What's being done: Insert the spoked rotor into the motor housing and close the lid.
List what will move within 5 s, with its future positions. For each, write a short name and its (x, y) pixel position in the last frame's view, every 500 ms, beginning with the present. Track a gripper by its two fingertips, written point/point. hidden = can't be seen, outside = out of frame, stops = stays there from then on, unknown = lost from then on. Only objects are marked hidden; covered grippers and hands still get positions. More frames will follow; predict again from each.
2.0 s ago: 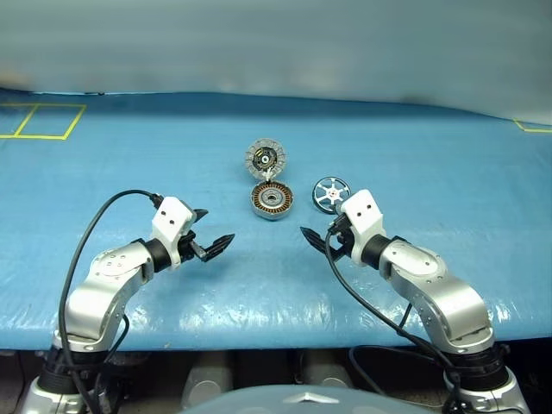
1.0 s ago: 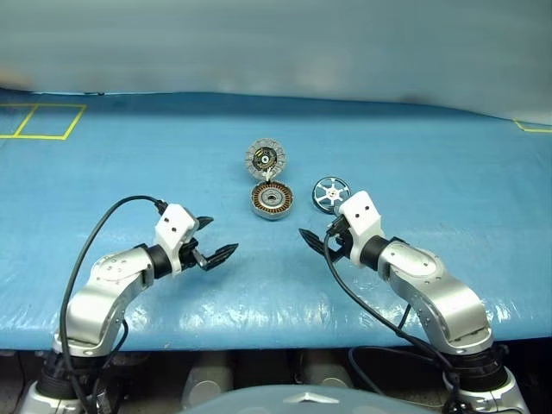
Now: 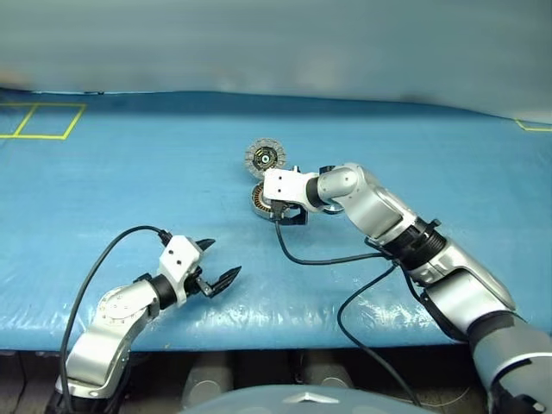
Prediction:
round motor housing: (272, 199) (272, 199) (269, 206) (265, 217) (260, 231) (253, 240) stops
hinged housing lid: (265, 159) (265, 159) (266, 165) (269, 176) (270, 189) (262, 195) (254, 191) stops
right gripper: (270, 220)/(278, 182) (272, 226)/(278, 184) (265, 233)/(273, 193) (256, 239)/(267, 204) (247, 249)/(261, 218) (233, 260)/(249, 227) (221, 251)/(244, 217) (277, 204)/(310, 184) (309, 211)/(339, 201) (335, 216)/(362, 215) (328, 226)/(348, 223)

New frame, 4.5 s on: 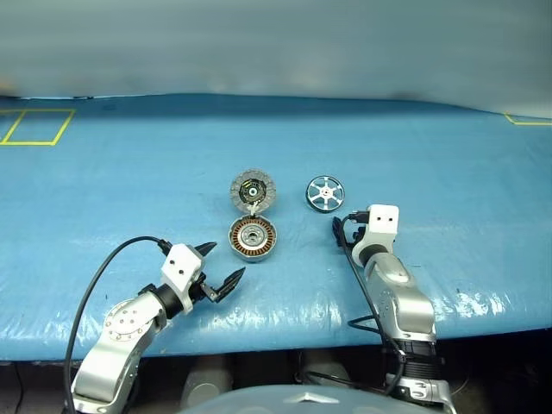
small black ring: (354, 218) hidden hidden hidden hidden (254, 234) (255, 234) (256, 234) (257, 234) (257, 234) hidden
right gripper: (335, 216)/(362, 215) (328, 226)/(348, 223) (321, 235)/(334, 231) (293, 231)/(301, 226) (272, 232)/(279, 226) (251, 233)/(258, 227) (252, 233)/(258, 228) (253, 234)/(258, 229) (254, 235)/(258, 229) (255, 235)/(260, 229) (249, 238)/(255, 231)

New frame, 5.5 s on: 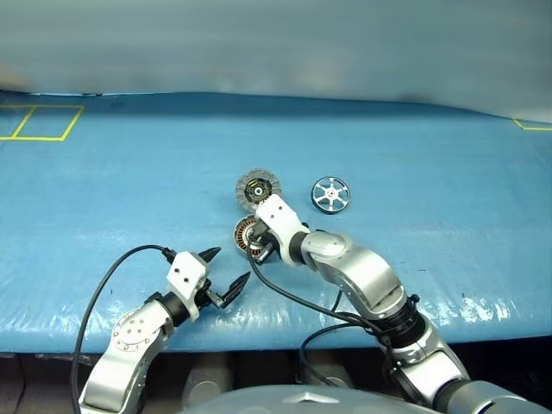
spoked rotor: (330, 195) (330, 195) (330, 195) (330, 195) (330, 195) (330, 195) (330, 195) (332, 193) (318, 191) (289, 203) (274, 219)
right gripper: (251, 237)/(257, 230) (252, 237)/(258, 230) (260, 226)/(267, 220) (278, 207)/(284, 203) (311, 203)/(320, 193) (323, 204)/(332, 192) (323, 203)/(330, 194) (325, 200)/(330, 193) (314, 198)/(319, 191) (288, 211)/(293, 204) (272, 227)/(278, 220)

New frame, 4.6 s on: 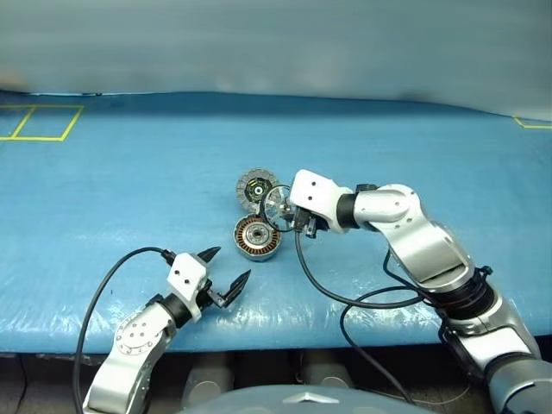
hinged housing lid: (258, 190) (258, 190) (258, 190) (258, 190) (257, 190) (256, 191) (255, 191) (254, 194) (258, 204) (260, 222) (260, 225)
spoked rotor: (283, 208) (272, 221) (262, 232) (257, 234) (256, 234) (255, 234) (254, 234) (253, 234) (257, 234) stops
left gripper: (222, 247)/(251, 269) (220, 246)/(250, 268) (219, 245)/(249, 268) (220, 245)/(251, 268) (224, 246)/(255, 269) (232, 249)/(264, 273) (237, 254)/(269, 278) (239, 252)/(270, 277) (241, 248)/(273, 274) (244, 248)/(275, 274) (236, 252)/(267, 278)
right gripper: (281, 216)/(286, 210) (270, 229)/(275, 222) (259, 242)/(266, 232) (256, 236)/(266, 219) (262, 197)/(270, 185) (262, 156)/(266, 152) (245, 161)/(248, 158) (245, 168)/(247, 165) (243, 195)/(245, 191) (245, 223)/(247, 219) (244, 247)/(246, 243)

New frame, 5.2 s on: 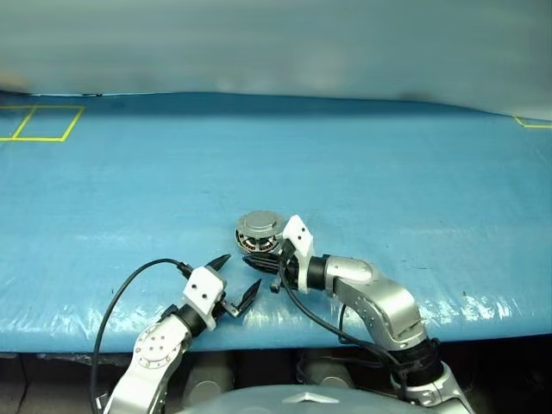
right gripper: (242, 259)/(246, 255) (242, 225)/(256, 213) (247, 217)/(266, 198) (248, 232)/(266, 209) (249, 231)/(261, 213) (249, 224)/(261, 210) (247, 231)/(263, 214) (245, 239)/(266, 218) (247, 240)/(268, 217) stops

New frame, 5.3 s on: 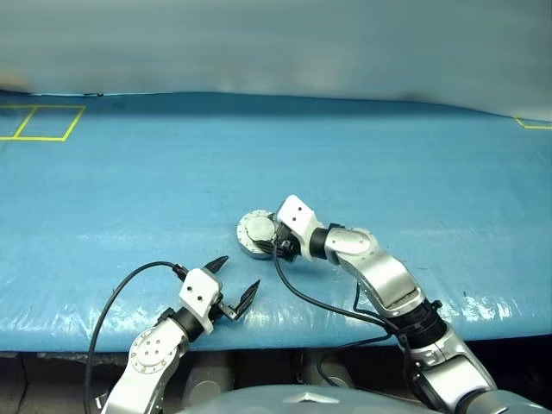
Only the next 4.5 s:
left gripper: (229, 256)/(260, 279) (229, 256)/(260, 279) (213, 228)/(233, 236) (219, 216)/(228, 218) (235, 218)/(239, 221) (244, 220)/(246, 222) (246, 221)/(249, 223) (244, 221)/(247, 223) stops
right gripper: (253, 241)/(270, 216) (254, 241)/(270, 216) (252, 241)/(268, 216) (251, 240)/(267, 216) (251, 240)/(267, 216) (254, 242)/(272, 217) (265, 247)/(279, 230) (266, 242)/(269, 239) (266, 235)/(268, 234) (260, 240)/(263, 237)

